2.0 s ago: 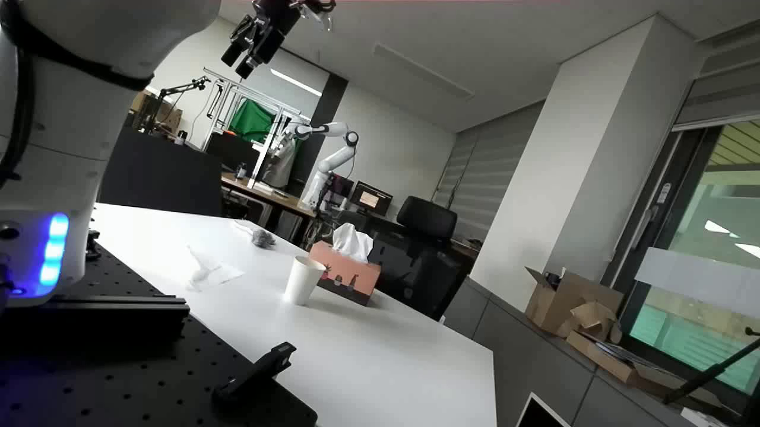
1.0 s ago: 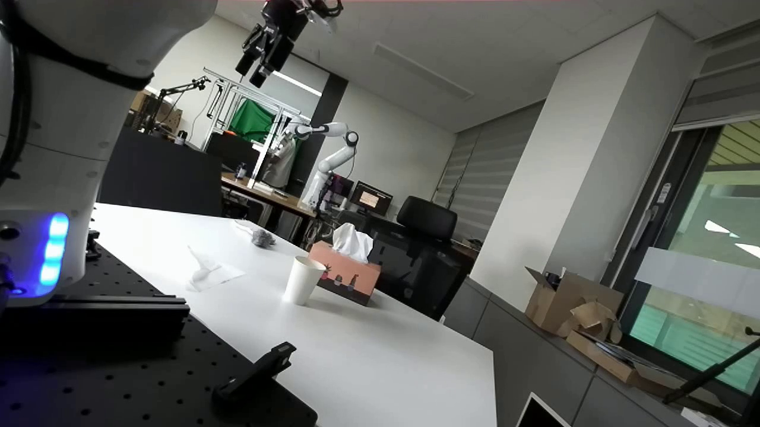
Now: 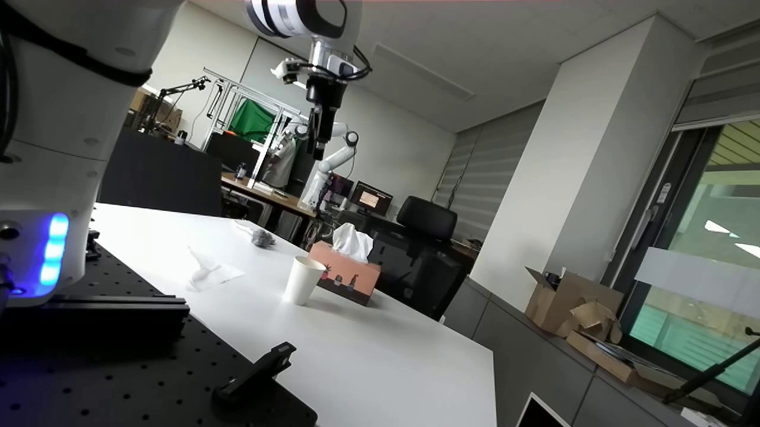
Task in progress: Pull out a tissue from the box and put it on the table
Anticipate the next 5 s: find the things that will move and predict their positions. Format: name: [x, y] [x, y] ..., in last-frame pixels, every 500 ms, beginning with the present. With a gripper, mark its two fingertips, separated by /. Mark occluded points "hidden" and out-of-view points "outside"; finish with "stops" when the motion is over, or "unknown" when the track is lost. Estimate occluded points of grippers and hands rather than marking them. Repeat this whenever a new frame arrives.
gripper: [319, 158]/[312, 152] [319, 158]/[312, 153] [343, 167]/[334, 161] [378, 190]/[367, 183] [382, 204]/[370, 199] [382, 204]/[371, 199] [382, 206]/[371, 201] [386, 219]/[375, 213] [378, 228]/[370, 221] [367, 234]/[366, 227] [359, 238]/[360, 232]

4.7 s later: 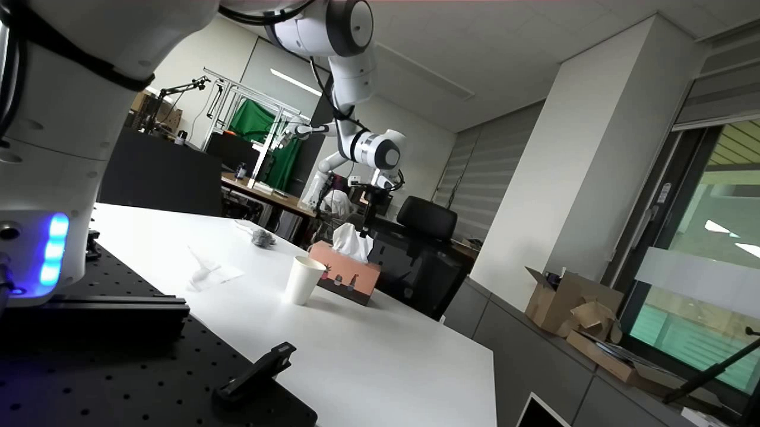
white tissue: [351, 243] [351, 244] [350, 244] [350, 244] [354, 235] [343, 219] [311, 201] [286, 191] [276, 196] [265, 201] [237, 214]
gripper: [363, 236]/[364, 230] [356, 241]/[358, 235] [354, 244]/[355, 241] [356, 243]/[356, 243] [362, 228]/[362, 228] [359, 192]/[359, 192] [324, 173]/[324, 173] [289, 175]/[289, 175] [284, 180]/[284, 180] [284, 180]/[284, 180] [259, 192]/[258, 192]

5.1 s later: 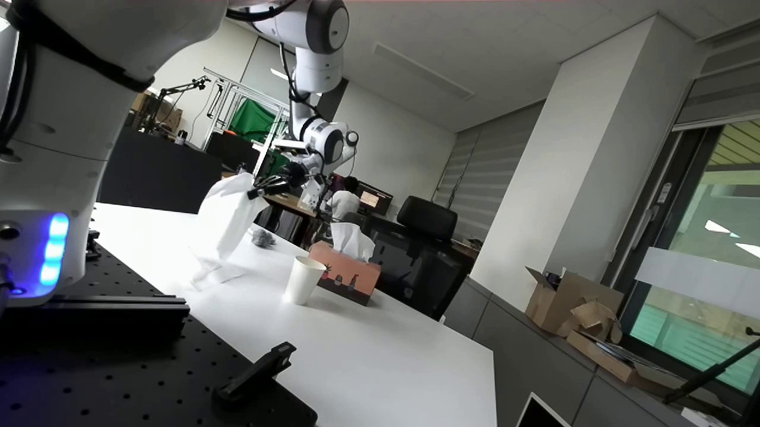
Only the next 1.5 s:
white tissue: [227, 218] [225, 249] [237, 272] [236, 275]
gripper: [250, 196]/[250, 196] [241, 233]/[241, 233] [251, 253]/[247, 250] [269, 242]/[264, 235]

